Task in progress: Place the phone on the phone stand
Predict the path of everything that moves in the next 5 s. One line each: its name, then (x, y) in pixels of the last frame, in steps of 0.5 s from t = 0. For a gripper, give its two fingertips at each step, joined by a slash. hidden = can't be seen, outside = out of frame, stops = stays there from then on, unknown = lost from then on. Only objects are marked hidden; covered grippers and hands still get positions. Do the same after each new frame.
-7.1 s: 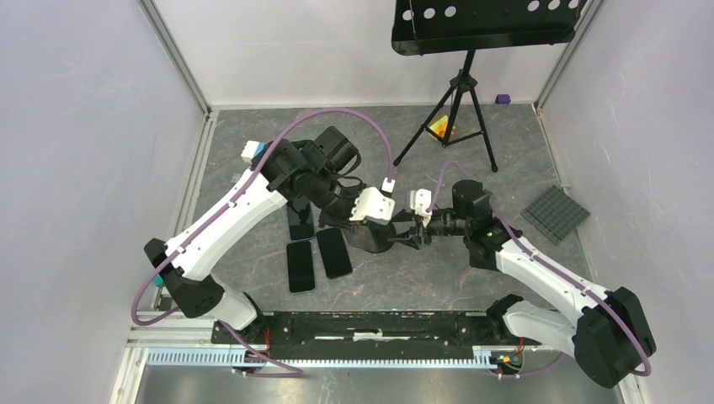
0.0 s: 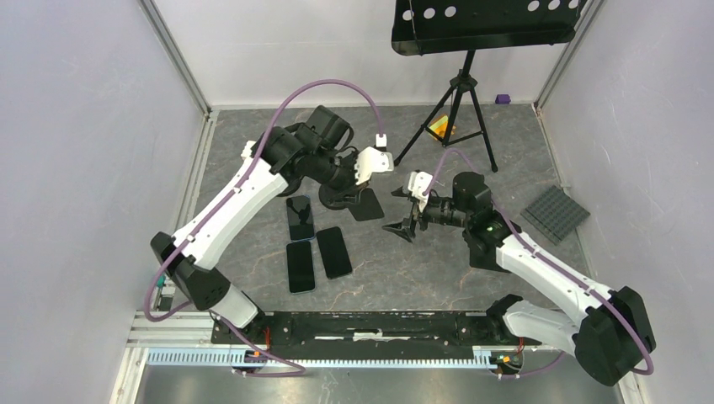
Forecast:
black phone: (364, 203) (373, 210) (390, 190) (399, 186) (400, 185) (400, 193) (396, 203) (392, 212) (392, 213) (392, 213) (395, 207)
left gripper: (354, 198)/(364, 191) (361, 204)/(371, 196) (342, 217)/(369, 206) (375, 209)/(383, 189) (390, 208)/(394, 199) (390, 217)/(394, 212) (383, 224)/(387, 218) (375, 229)/(378, 222) (375, 229)/(378, 222) (374, 229)/(378, 222) (355, 226)/(371, 213)
right gripper: (383, 227)/(392, 193) (376, 220)/(381, 213) (391, 201)/(395, 195) (394, 199)/(399, 193) (396, 199)/(400, 193) (395, 208)/(406, 181) (397, 213)/(406, 183) (399, 217)/(402, 191) (397, 218)/(399, 198) (398, 216)/(401, 202) (404, 210)/(407, 202)

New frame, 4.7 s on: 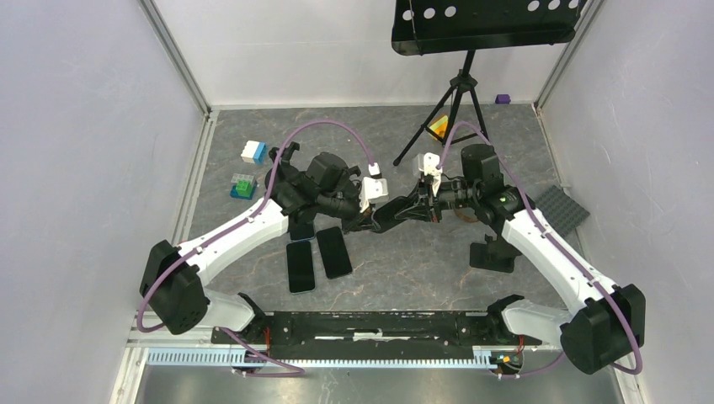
black phone: (392, 213) (397, 204) (399, 206) (399, 208) (398, 210) (388, 215) (369, 221) stops
black round-base phone stand: (337, 192) (337, 192) (337, 192) (338, 192) (350, 200) (370, 219) (376, 227) stops
left gripper: (374, 229)/(378, 222) (342, 222)/(365, 206) (336, 202)/(356, 190) (336, 193)/(349, 185) (345, 196)/(354, 189) (357, 213)/(365, 205) (350, 228)/(360, 218) stops
right gripper: (398, 215)/(403, 205) (407, 207)/(411, 200) (408, 210)/(412, 203) (408, 211)/(412, 204) (405, 213)/(409, 205) (398, 218)/(400, 209) (393, 225)/(390, 214) stops

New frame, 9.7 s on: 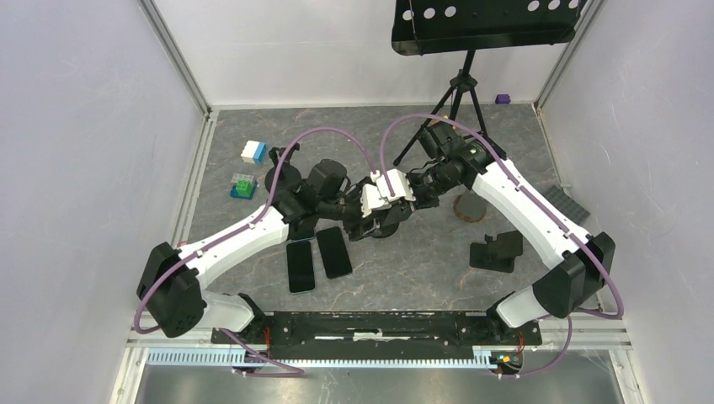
right gripper: (385, 212)/(382, 204) (386, 215)/(382, 207) (387, 217)/(383, 209) (387, 220)/(384, 211) (388, 222)/(385, 213) (389, 225)/(386, 216) (390, 228)/(387, 218) (391, 230)/(387, 220) (392, 233)/(388, 223) stops

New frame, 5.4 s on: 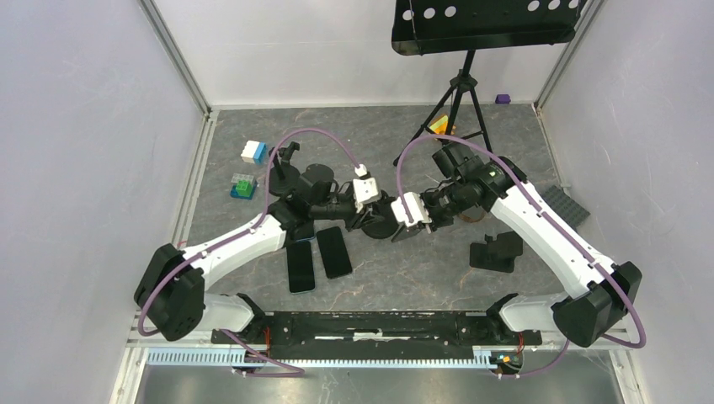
black phone: (367, 217) (362, 224) (357, 231) stops
black round-base phone stand: (379, 221) (380, 229) (380, 237) (380, 237) (379, 237) (379, 235) (379, 233) (380, 231) (380, 230) (389, 219) (394, 213)
left gripper: (360, 224)/(370, 214) (355, 231)/(365, 222) (350, 238)/(360, 230) (349, 238)/(359, 231) (349, 238)/(359, 231) (350, 237)/(360, 230) (350, 236)/(362, 228) stops
right gripper: (394, 240)/(390, 229) (381, 248)/(377, 236) (368, 257)/(363, 243) (368, 248)/(363, 237) (371, 237)/(366, 228) (374, 231)/(369, 223) (376, 227)/(371, 219) (378, 225)/(372, 217) (378, 224)/(373, 217) (387, 214)/(382, 205) (393, 208)/(387, 199)

